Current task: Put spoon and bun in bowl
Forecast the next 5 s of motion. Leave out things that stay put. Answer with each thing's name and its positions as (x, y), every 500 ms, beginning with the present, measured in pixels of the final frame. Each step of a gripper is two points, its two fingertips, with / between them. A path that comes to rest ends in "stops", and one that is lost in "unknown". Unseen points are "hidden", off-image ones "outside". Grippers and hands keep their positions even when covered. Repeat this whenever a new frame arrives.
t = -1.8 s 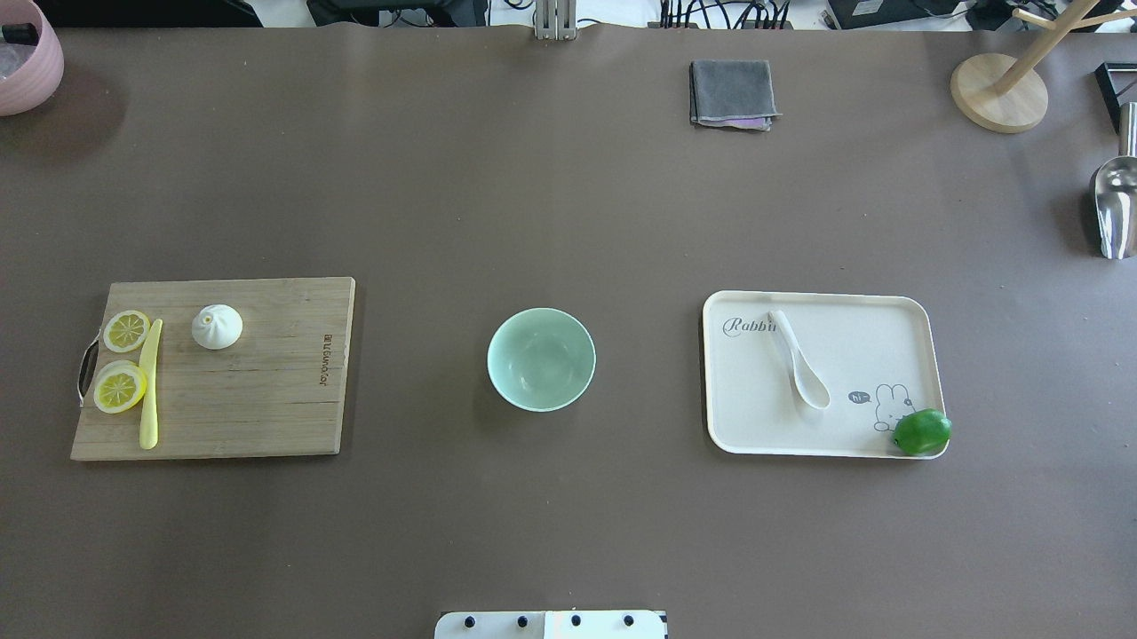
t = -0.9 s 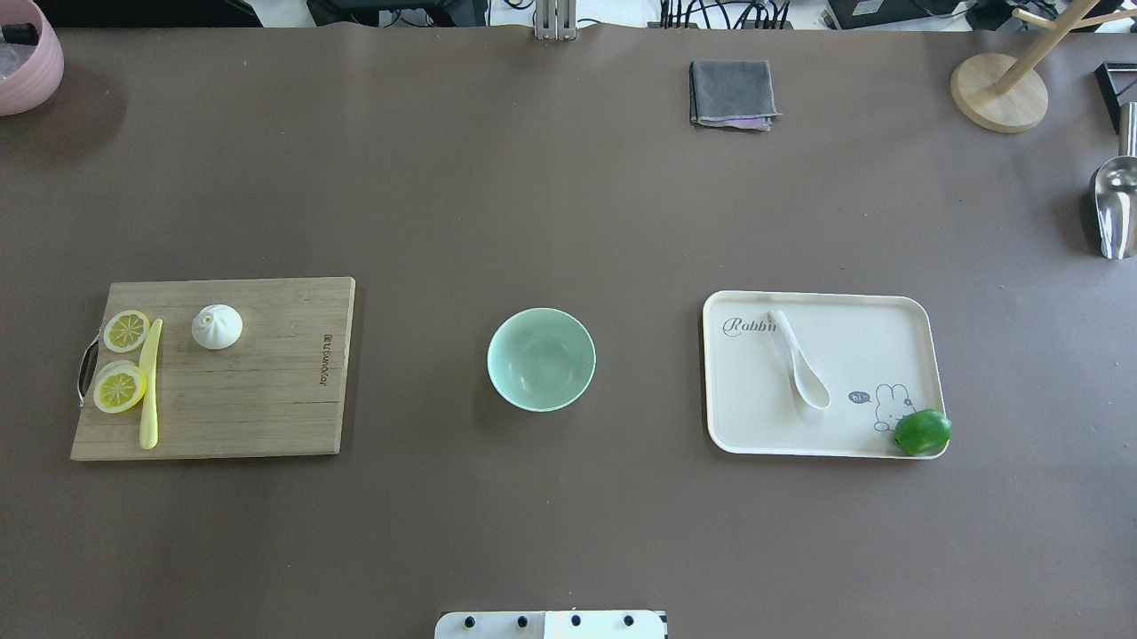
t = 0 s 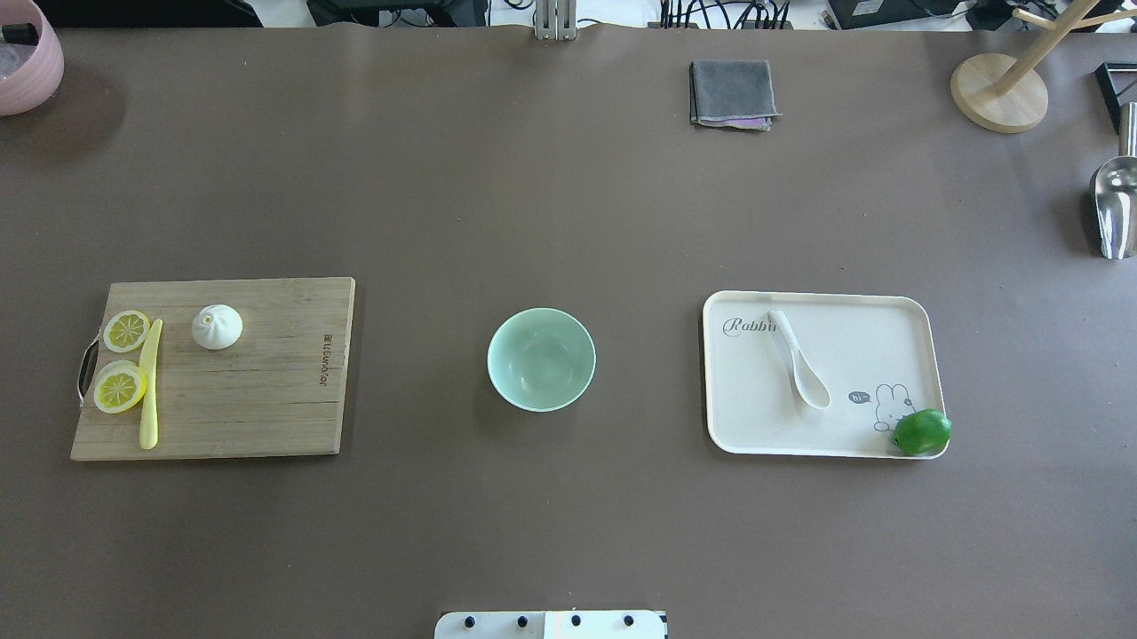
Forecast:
white ceramic spoon: (803, 366) (803, 366) (803, 366) (803, 366) (803, 366) (803, 366) (803, 366) (803, 366) (802, 364) (784, 356) (699, 356)
robot's right gripper: outside outside (1008, 181)/(1064, 158) (880, 243)/(938, 220) (809, 324)/(865, 296) (782, 365)/(836, 340) (781, 367)/(816, 350) (782, 366)/(811, 352) (783, 364)/(805, 354) (774, 354)/(788, 348) (695, 342)/(710, 342)

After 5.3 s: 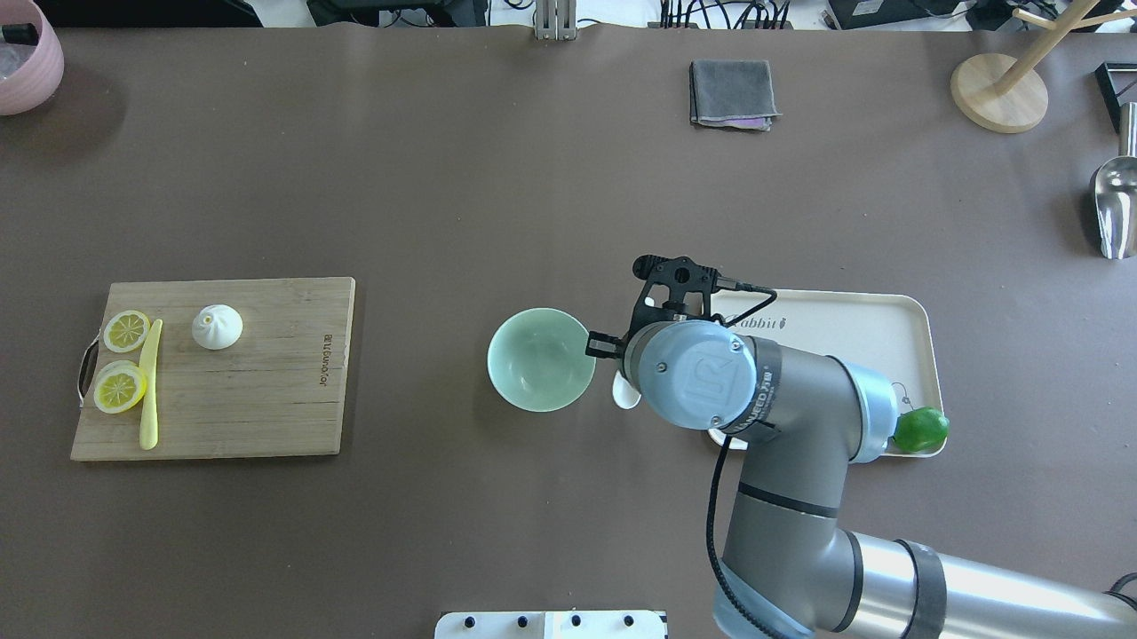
white ceramic spoon: (627, 360) hidden hidden (549, 348) stops
white steamed bun: (217, 327) (217, 327) (217, 327) (217, 327) (217, 327) (218, 327) (255, 310) (298, 292) (407, 296) (498, 312) (523, 326)
robot's left gripper: outside outside outside outside/(40, 230) (132, 265)/(183, 288) (197, 308)/(236, 327) (217, 315)/(234, 323) (265, 291)/(272, 294) (407, 281)/(411, 282) (511, 308)/(516, 308) (515, 333)/(558, 335)
robot's right gripper: (626, 349)/(642, 352) (546, 344)/(561, 351) (536, 329)/(562, 342) (530, 294)/(600, 314) (659, 234)/(736, 234) (757, 203)/(833, 192) (767, 200)/(842, 188) (777, 201)/(852, 188) (847, 196)/(918, 175) (944, 194)/(1008, 167) (984, 203)/(1046, 176)

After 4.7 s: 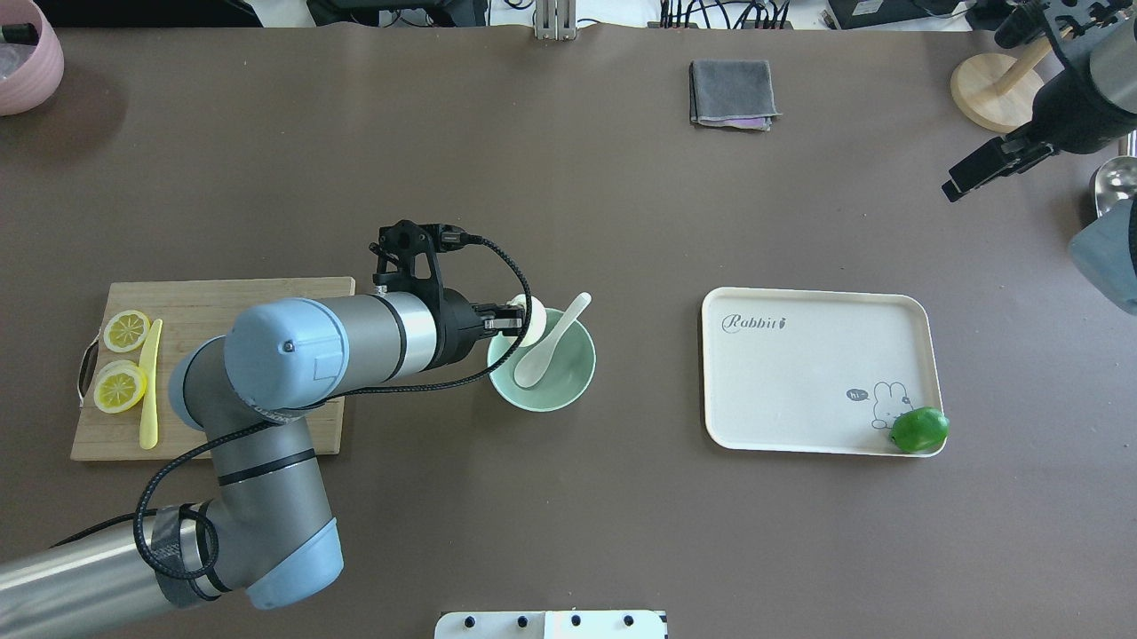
white steamed bun: (526, 319) (521, 332) (517, 344) (513, 353) stops
robot's left gripper: (523, 322)/(538, 322) (505, 335)/(566, 338) (421, 291)/(481, 296) (241, 219)/(295, 237) outside/(42, 196) outside outside outside outside stops
robot's right gripper: (969, 197)/(1031, 169) (1002, 218)/(1065, 192) (1090, 248)/outside outside outside outside outside outside outside outside outside

